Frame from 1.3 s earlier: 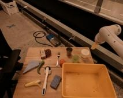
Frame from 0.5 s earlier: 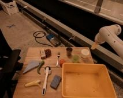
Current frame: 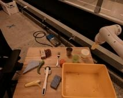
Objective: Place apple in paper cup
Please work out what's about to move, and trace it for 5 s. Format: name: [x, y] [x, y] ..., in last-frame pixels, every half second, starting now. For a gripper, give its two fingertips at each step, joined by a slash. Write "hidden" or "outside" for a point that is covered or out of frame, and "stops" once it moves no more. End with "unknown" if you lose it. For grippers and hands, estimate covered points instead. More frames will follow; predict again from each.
robot's right gripper: [92, 49]/[96, 37] [92, 49]/[96, 37] [92, 49]/[96, 37] [90, 48]/[93, 37] [79, 51]/[80, 39] [72, 59]/[72, 45] [71, 60]/[71, 46] [62, 62]/[64, 48] [57, 63]/[61, 50] [57, 63]/[62, 52] [57, 64]/[63, 54]

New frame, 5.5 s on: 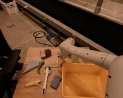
red apple: [62, 63] [62, 63] [62, 63] [62, 61] [62, 55] [66, 46] [69, 43] [73, 43] [83, 43] [90, 46] [88, 47]
robot's right gripper: [59, 64]/[64, 55] [60, 64]/[64, 58] [61, 63]/[62, 62] [61, 61]/[62, 60] [60, 55]/[60, 54] [66, 45]/[66, 44] [70, 43]/[70, 42] [72, 42]/[73, 42] [84, 42]/[84, 42] [88, 47]/[95, 45] [84, 48]/[93, 45]

